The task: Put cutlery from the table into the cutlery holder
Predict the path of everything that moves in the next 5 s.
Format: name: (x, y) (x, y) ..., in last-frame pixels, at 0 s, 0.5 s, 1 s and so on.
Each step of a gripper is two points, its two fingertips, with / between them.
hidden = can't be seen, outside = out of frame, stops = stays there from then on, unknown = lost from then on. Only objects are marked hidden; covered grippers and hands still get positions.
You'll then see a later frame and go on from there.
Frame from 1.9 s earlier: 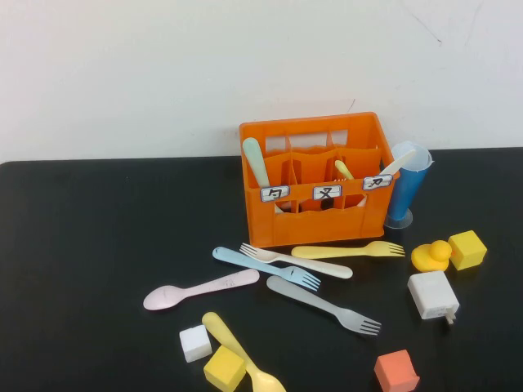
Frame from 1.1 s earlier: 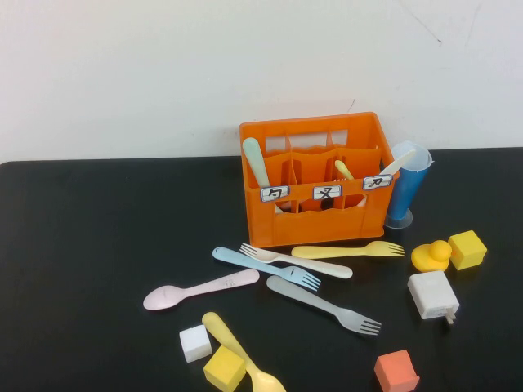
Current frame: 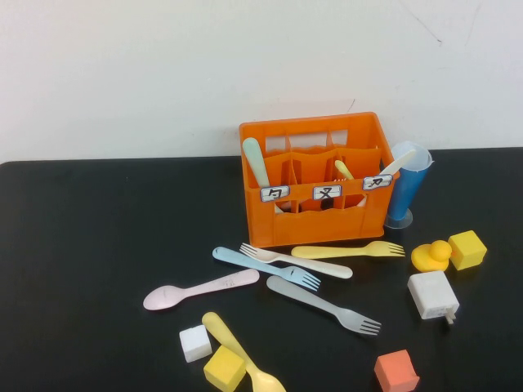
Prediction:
robot's left gripper: outside outside outside outside outside (23, 351)/(23, 351) outside (181, 350)/(191, 365) (213, 287)/(227, 305) (203, 276)/(216, 292) (218, 287)/(225, 297)

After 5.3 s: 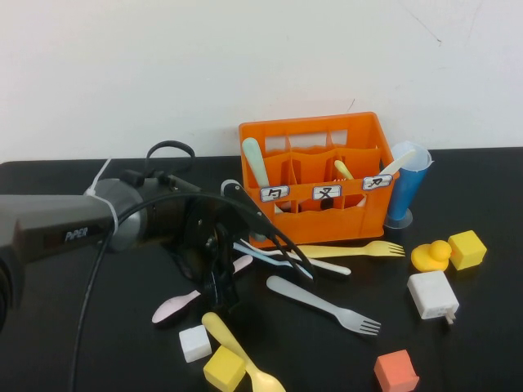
pink spoon: (201, 290) (199, 301) (199, 301) (202, 303) (203, 303) (201, 273) (204, 173) (226, 95) (268, 121) (277, 156) (283, 176)
white cube: (195, 343) (195, 343) (195, 343) (195, 343) (199, 346) (203, 350) stops
robot's left gripper: (222, 286)/(224, 289) (215, 259)/(215, 259) (204, 276)/(221, 288) (214, 297)/(234, 310) (220, 296)/(227, 300) (218, 257)/(225, 261) (182, 146)/(192, 147) (238, 80)/(246, 81) (261, 112)/(272, 113) (234, 114)/(258, 117) (168, 203)/(168, 203)

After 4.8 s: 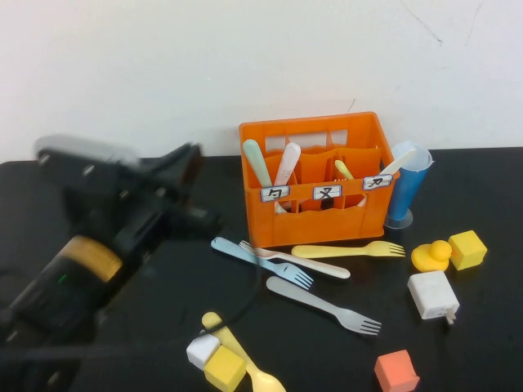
grey fork: (324, 306) (324, 306) (324, 306) (324, 306) (324, 306) (324, 306) (324, 306) (324, 306) (322, 315) (323, 332) (329, 281)
robot's left gripper: (191, 157)/(192, 157) (183, 262)/(183, 263) (219, 294)/(219, 294) (252, 292)/(252, 292) (267, 231)/(267, 231) (254, 299)/(254, 299) (287, 337)/(288, 338) (325, 296)/(329, 330) (334, 304)/(338, 332) (335, 341)/(336, 348) (354, 285)/(358, 294)

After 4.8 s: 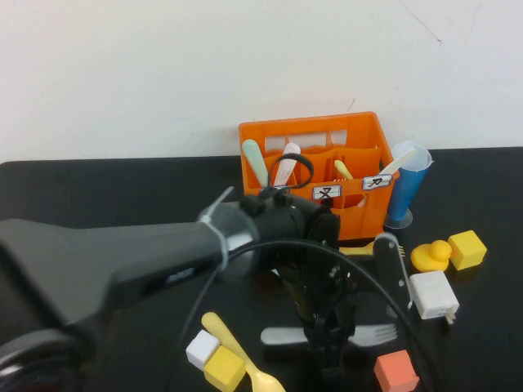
grey fork: (329, 336) (329, 200) (312, 141) (309, 95) (319, 106) (321, 133) (316, 151) (313, 154) stops
robot's left gripper: (346, 335)/(347, 343) (328, 183)/(336, 187) (306, 105)/(315, 106) (288, 86)/(297, 86) (322, 106)/(330, 107) (317, 117)/(334, 119) (323, 92)/(341, 98) (315, 134)/(315, 134) (326, 108)/(332, 107) (310, 132)/(346, 129) (296, 130)/(329, 119)

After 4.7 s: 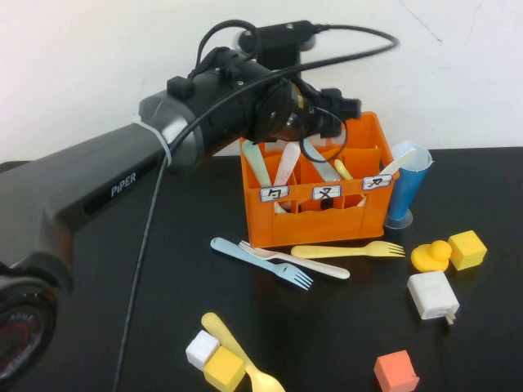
grey fork: (313, 154) (311, 152) (308, 150) (307, 146) (310, 130) (355, 105) (368, 96) (341, 101) (318, 119) (317, 186) (317, 194)
robot's left gripper: (302, 127)/(338, 120) (298, 138)/(331, 127) (300, 145)/(324, 137) (313, 135)/(316, 134) (315, 117)/(318, 116) (386, 78)/(389, 79) (313, 73)/(316, 73) (300, 100)/(302, 100) (319, 102)/(324, 102) (318, 99)/(343, 102) (302, 76)/(303, 76)

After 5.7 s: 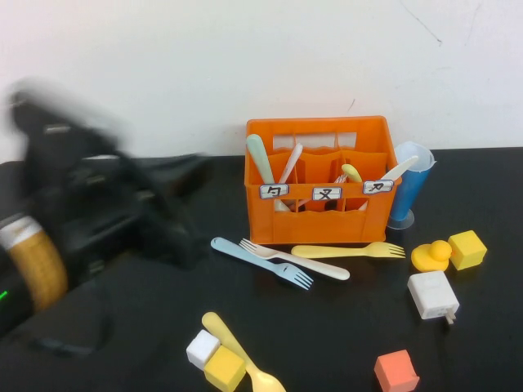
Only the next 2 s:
robot's left gripper: (194, 169)/(194, 169) (80, 258)/(80, 258) (9, 339)/(9, 339) outside outside

